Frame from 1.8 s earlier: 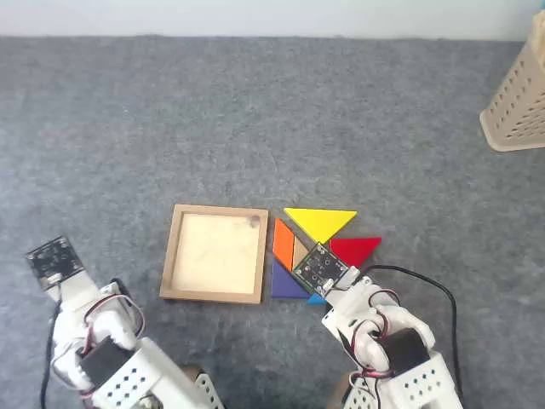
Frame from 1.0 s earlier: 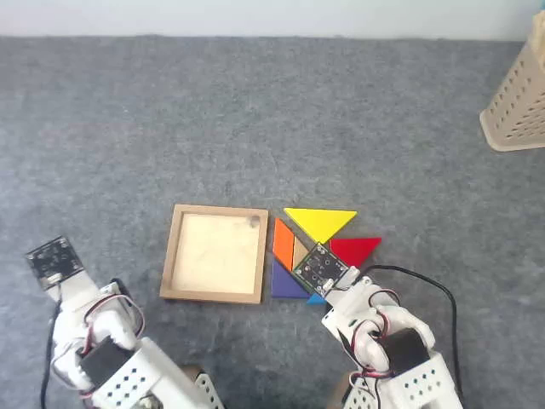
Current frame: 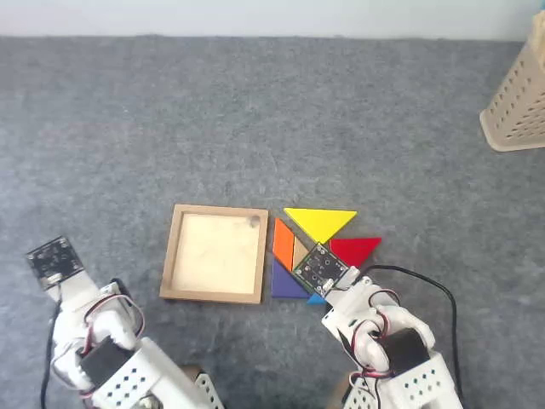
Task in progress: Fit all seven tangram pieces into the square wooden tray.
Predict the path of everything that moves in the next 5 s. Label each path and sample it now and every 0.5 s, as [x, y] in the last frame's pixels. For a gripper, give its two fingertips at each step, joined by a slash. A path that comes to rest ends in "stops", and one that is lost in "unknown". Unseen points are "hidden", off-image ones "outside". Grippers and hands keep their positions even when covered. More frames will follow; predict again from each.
right gripper: [347, 317]/[353, 312] [347, 317]/[353, 312] [347, 317]/[353, 312] [346, 318]/[351, 313] [344, 321]/[349, 315] [353, 313]/[359, 308] [381, 291]/[387, 287] [408, 269]/[416, 267] [297, 219]/[307, 212] [253, 237]/[272, 223] [256, 236]/[270, 228]

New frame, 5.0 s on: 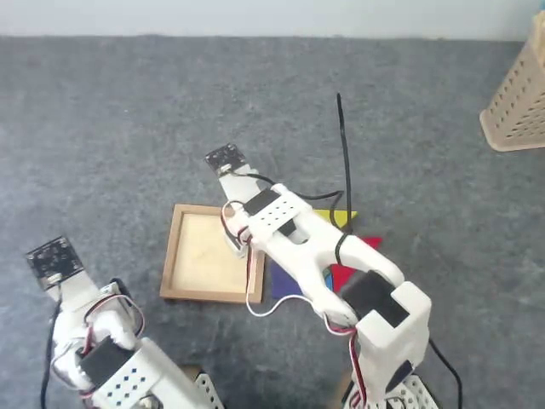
square wooden tray: [215, 253] [225, 253] [284, 225] [359, 221] [420, 251] [416, 268] [412, 266] [421, 256] [423, 254] [421, 254] [418, 255]
purple triangle: [285, 284] [290, 286] [297, 292] [301, 296] [301, 296] [301, 296] [298, 295] [291, 295] stops
small blue triangle: [324, 293] [326, 297] [333, 301] [336, 304] [336, 304] [336, 304] [331, 308] [318, 317] stops
right gripper: [256, 236]/[270, 228] [265, 222]/[275, 217] [327, 200]/[337, 198] [403, 198]/[413, 197] [462, 224]/[472, 223] [458, 241]/[469, 241] [454, 240]/[467, 240] [465, 230]/[484, 230] [429, 225]/[450, 222] [394, 229]/[414, 224] [377, 237]/[397, 230]

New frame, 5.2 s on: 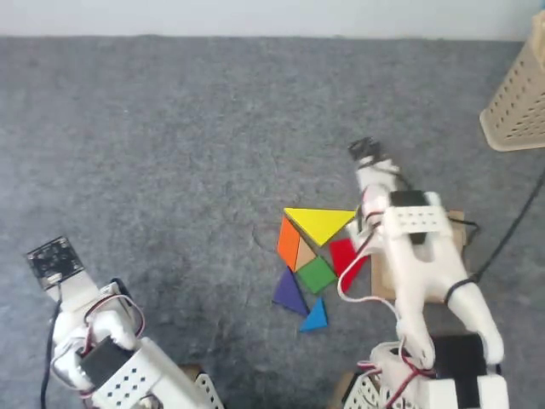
square wooden tray: [418, 256] [423, 256] [422, 256] [381, 247] [364, 236] [367, 235] [367, 235] [368, 234] [368, 233] stops
large yellow triangle: [320, 222] [320, 222] [316, 222] [295, 220] [281, 214] stops
large red triangle: [350, 258] [350, 258] [345, 261] [318, 271] [308, 271] [308, 271] [309, 272] [309, 272] [310, 273] [317, 279] [324, 284]
orange parallelogram: [289, 244] [289, 244] [286, 245] [275, 250] [268, 249] stops
small tan triangle: [304, 255] [304, 255] [302, 254] [295, 249] [288, 246] [288, 246] hidden hidden hidden hidden hidden
green square: [317, 274] [317, 274] [314, 278] [298, 297] [296, 299] [296, 299] [296, 301] [296, 302] [295, 304] [295, 308] [294, 311]
purple triangle: [290, 295] [290, 295] [288, 298] [278, 314] [275, 316] [275, 316] [274, 318] [273, 320] [272, 322] [271, 324] [269, 327]
right gripper: [370, 239]/[391, 231] [381, 244]/[401, 237] [377, 247]/[397, 240] [334, 248]/[353, 239] [321, 228]/[341, 220] [301, 248]/[318, 234] [298, 256]/[316, 242] [295, 264]/[314, 250] [293, 272]/[312, 258] [301, 266]/[320, 253] [309, 260]/[328, 248]

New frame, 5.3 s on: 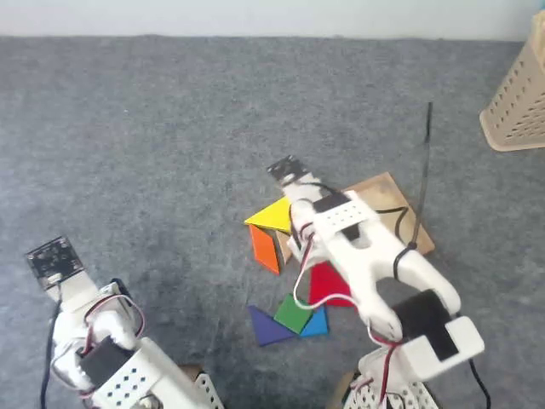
square wooden tray: [371, 229] [375, 227] [379, 225] [381, 224] stops
large red triangle: [329, 288] hidden hidden hidden [336, 268] [335, 267] [333, 266] [330, 266] [354, 251] [397, 220] [400, 212]
right gripper: [314, 256]/[333, 245] [317, 271]/[334, 258] [319, 286]/[336, 272] [319, 293]/[336, 279] [318, 275]/[337, 263] [318, 259]/[335, 248] [318, 251]/[332, 243] [318, 246]/[329, 240] [346, 229]/[355, 224] [392, 204]/[401, 198] [399, 196]/[410, 187]

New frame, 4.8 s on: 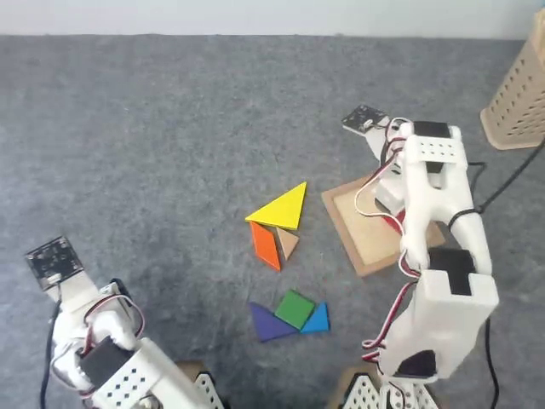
square wooden tray: [383, 221] [383, 221] [383, 221] [383, 221] [383, 221] [383, 221] [378, 224] [369, 228] [366, 229] [360, 231] [353, 237]
large red triangle: [399, 213] [402, 211] [402, 210] [401, 210] [401, 210] hidden hidden hidden hidden [384, 225] [378, 234]
right gripper: [399, 204]/[408, 196] [401, 184]/[414, 175] [403, 184]/[418, 175] [406, 197]/[420, 190] [406, 195]/[421, 189] [363, 216]/[377, 209] [350, 226]/[365, 219] [341, 238]/[356, 230] [330, 231]/[344, 223] [334, 251]/[348, 244] [315, 234]/[330, 228]

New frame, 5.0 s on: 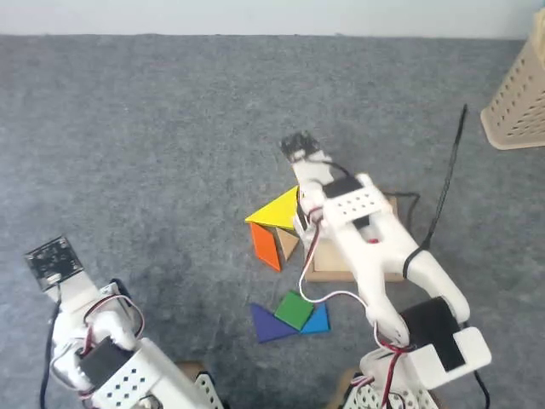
large yellow triangle: [283, 210] [283, 210] [283, 210] [283, 210] [280, 208] [284, 204] [284, 204] [283, 204] [284, 205] [294, 206] [317, 189]
right gripper: [315, 234]/[330, 228] [276, 209]/[301, 207] [268, 208]/[301, 208] [265, 208]/[300, 209] [254, 216]/[296, 214] [262, 206]/[301, 205] [263, 208]/[307, 211] [264, 204]/[301, 209] [274, 201]/[297, 205] [292, 198]/[302, 200] [317, 176]/[327, 180]

